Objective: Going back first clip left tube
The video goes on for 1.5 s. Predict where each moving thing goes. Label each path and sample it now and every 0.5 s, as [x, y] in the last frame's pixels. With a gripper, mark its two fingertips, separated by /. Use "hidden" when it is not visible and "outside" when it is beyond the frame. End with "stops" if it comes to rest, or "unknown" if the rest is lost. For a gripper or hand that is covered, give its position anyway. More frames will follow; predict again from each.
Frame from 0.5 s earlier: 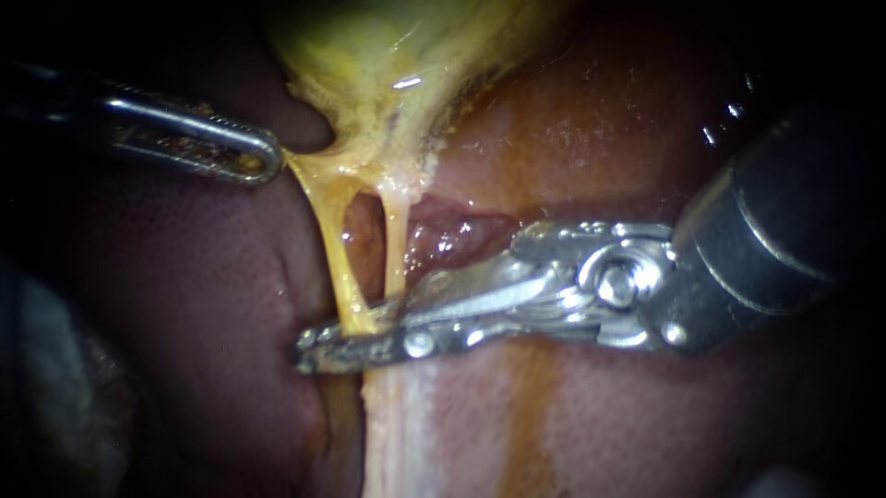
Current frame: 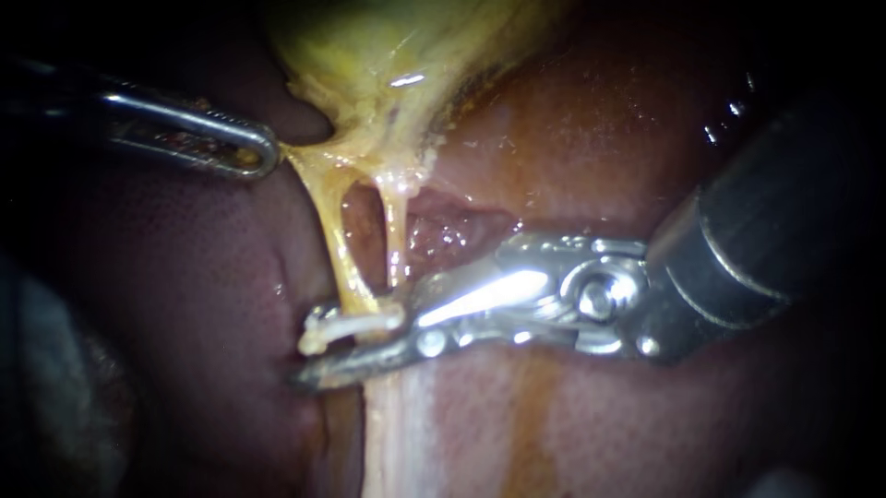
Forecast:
white surgical clip: [352, 325] [355, 316] [360, 311] [367, 315]
left gripper: [280, 148]/[275, 159] [280, 148]/[275, 159] [285, 150]/[281, 161] [298, 154]/[293, 165]
right gripper: [306, 318]/[293, 376] [370, 278]/[361, 356] [446, 249]/[441, 340] [541, 237]/[540, 333]

